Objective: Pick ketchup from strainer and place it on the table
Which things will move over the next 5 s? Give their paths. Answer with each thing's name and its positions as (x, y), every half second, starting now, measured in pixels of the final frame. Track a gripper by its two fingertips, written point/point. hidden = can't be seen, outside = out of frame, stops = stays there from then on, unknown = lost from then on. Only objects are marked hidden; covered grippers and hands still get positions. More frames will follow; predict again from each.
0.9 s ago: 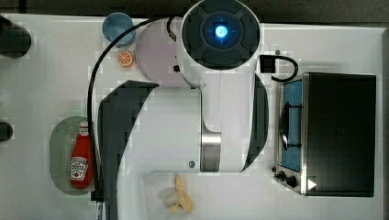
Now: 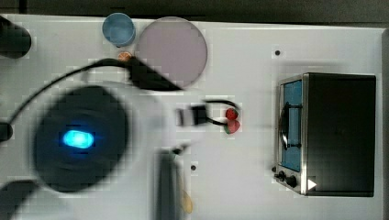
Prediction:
red ketchup bottle: hidden (82, 157) (82, 157) (82, 157) (82, 157) (82, 157) (84, 160) (49, 158) (50, 146) (78, 112) hidden
gripper: (174, 134)/(136, 109) (76, 137)/(38, 131) (50, 163)/(15, 165) (73, 157)/(43, 156) (91, 160)/(65, 160) (92, 159)/(69, 157) (89, 162)/(72, 160) (56, 163)/(35, 158) (33, 165)/(8, 161) (87, 122)/(61, 113) (175, 100)/(155, 85)

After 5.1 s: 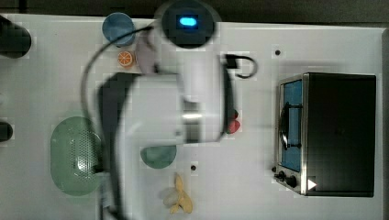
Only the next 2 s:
gripper: (193, 101)/(173, 85) (225, 117)/(208, 103) (217, 131)/(202, 118) (219, 138)/(198, 124) (222, 126)/(200, 110)

